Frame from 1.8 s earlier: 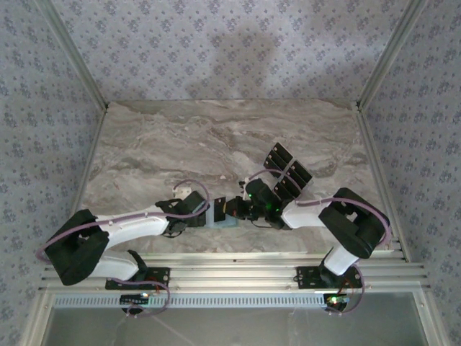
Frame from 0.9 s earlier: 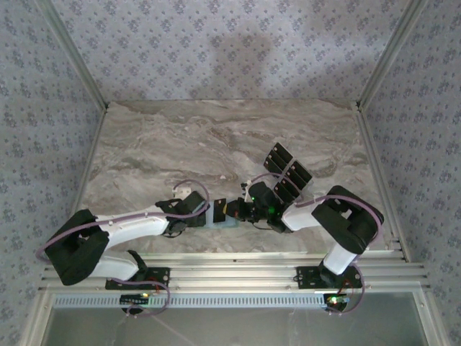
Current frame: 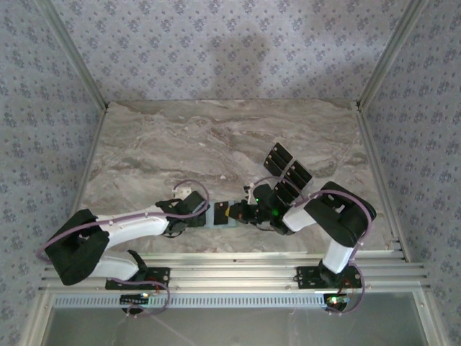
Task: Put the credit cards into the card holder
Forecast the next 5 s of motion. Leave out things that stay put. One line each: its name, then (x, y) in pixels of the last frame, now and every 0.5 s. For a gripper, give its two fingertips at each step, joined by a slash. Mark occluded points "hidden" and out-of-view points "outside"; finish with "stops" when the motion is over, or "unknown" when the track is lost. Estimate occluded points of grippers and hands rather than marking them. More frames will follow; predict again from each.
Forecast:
black credit card: (221, 213) (219, 213) (217, 213) (214, 213) (215, 214) (216, 214) (216, 214) (215, 214) (214, 213) (209, 216) (207, 217)
robot's left gripper: (172, 215)/(198, 214) (172, 215)/(198, 214) (172, 214)/(198, 213) (172, 214)/(198, 213) (168, 215)/(194, 214) (160, 213)/(186, 210) (158, 219)/(183, 216) stops
robot's right gripper: (227, 213)/(227, 213) (225, 213)/(225, 213) (223, 213)/(224, 213) (219, 213)/(220, 213) (217, 209)/(225, 212) (218, 202)/(228, 203) (226, 208)/(227, 208) (225, 207)/(226, 207) (220, 209)/(221, 209) (214, 212)/(214, 211) (219, 210)/(219, 210)

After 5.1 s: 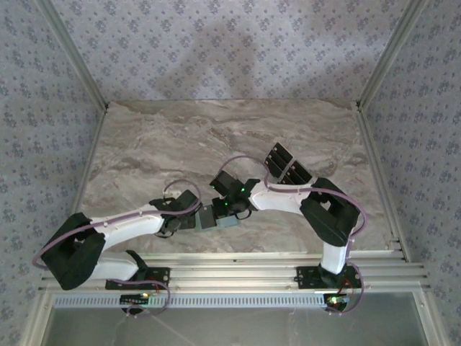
robot's left gripper: (161, 220)/(187, 218) (161, 219)/(187, 218) (161, 219)/(187, 218) (161, 219)/(187, 218) (162, 209)/(189, 207) (168, 210)/(194, 209) (171, 212)/(197, 211) (172, 211)/(198, 210) (178, 218)/(203, 219) (189, 220)/(215, 222) (188, 219)/(214, 222)
robot's right gripper: (219, 211)/(219, 211) (215, 215)/(215, 215) (212, 216)/(213, 216) (213, 213)/(216, 213) (219, 206)/(229, 204) (222, 210)/(232, 208) (220, 211)/(230, 209) (213, 211)/(223, 210) stops

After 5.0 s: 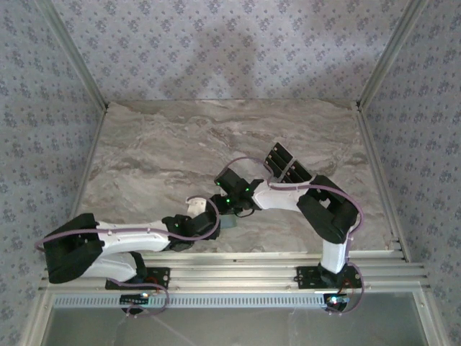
robot's left gripper: (188, 219)/(214, 222) (186, 221)/(212, 222) (186, 222)/(211, 223) (185, 222)/(211, 222) (185, 222)/(210, 222) (185, 222)/(210, 222) (185, 221)/(210, 222) (178, 218)/(204, 217) (162, 219)/(188, 215) (162, 218)/(187, 214) (169, 212)/(195, 210)
robot's right gripper: (210, 211)/(220, 210) (215, 206)/(227, 206) (215, 209)/(227, 209) (214, 211)/(225, 211) (216, 205)/(228, 205) (214, 208)/(226, 208) (211, 210)/(222, 210) (206, 210)/(217, 209) (191, 211)/(203, 210) (213, 188)/(225, 188) (277, 192)/(290, 192)

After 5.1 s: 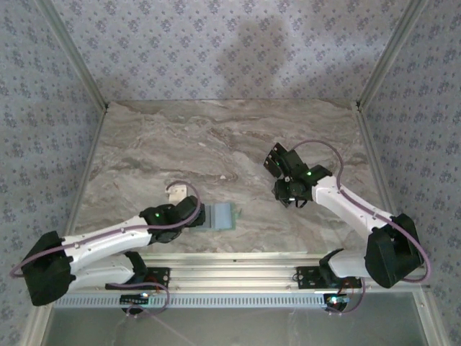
black credit card: (282, 195) (282, 195) (282, 195) (280, 195) (280, 195) (280, 195) (279, 194) (277, 192) (277, 192) (277, 190) (268, 184)
robot's right gripper: (281, 193)/(294, 193) (282, 194)/(294, 192) (282, 192)/(288, 191) (280, 192)/(286, 191) (274, 192)/(281, 191) (278, 188)/(285, 185) (277, 191)/(282, 189) (277, 191)/(278, 191) (277, 192)/(280, 191) (278, 190)/(278, 190) (271, 180)/(271, 180)

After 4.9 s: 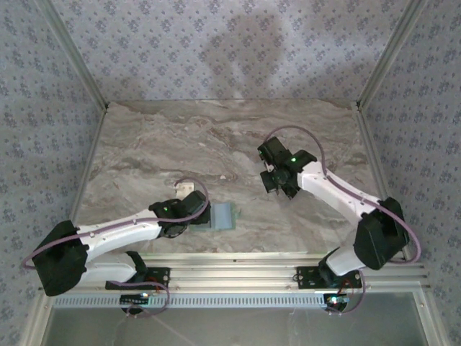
black credit card: (274, 183) (247, 189) (225, 203) (220, 207) (215, 211) (215, 213) (216, 214) (218, 215) (224, 211) (224, 208) (223, 206)
robot's left gripper: (177, 208)/(203, 207) (172, 212)/(199, 212) (172, 215)/(198, 215) (170, 218)/(196, 217) (170, 219)/(196, 216) (170, 218)/(195, 216) (169, 218)/(195, 216) (169, 218)/(195, 216) (172, 219)/(197, 218) (173, 212)/(199, 212) (167, 218)/(193, 217)
robot's right gripper: (273, 181)/(274, 181) (250, 188)/(250, 188) (229, 202)/(229, 202) (221, 205)/(222, 205) (220, 210)/(220, 210) (220, 211)/(220, 211) (220, 212)/(220, 212) (226, 214)/(226, 214) (233, 209)/(233, 209) (236, 206)/(237, 206) (225, 205)/(226, 205)

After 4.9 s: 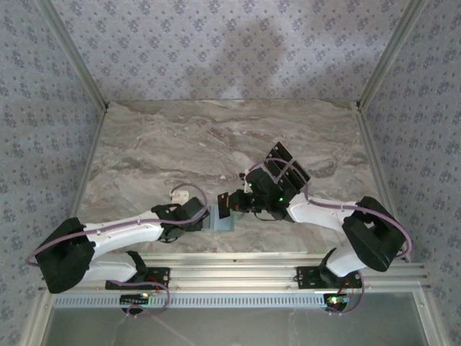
black credit card: (224, 205) (220, 208) (217, 211) (216, 213) (215, 215) (215, 216) (216, 218) (212, 218) (209, 217) (207, 217) (218, 213)
pale green card holder with clear sleeves: (211, 218) (211, 218) (211, 218) (211, 218) (211, 218) (211, 218) (211, 218) (211, 218) (211, 218) (211, 218) (220, 213)
robot's right gripper: (228, 203)/(228, 203) (222, 211)/(222, 211) (221, 210)/(221, 210) (221, 212)/(221, 212) (221, 214)/(221, 214) (221, 215)/(221, 215) (222, 217)/(222, 217) (219, 217)/(219, 217) (214, 216)/(214, 216) (208, 213)/(218, 216) (220, 208)/(231, 211)

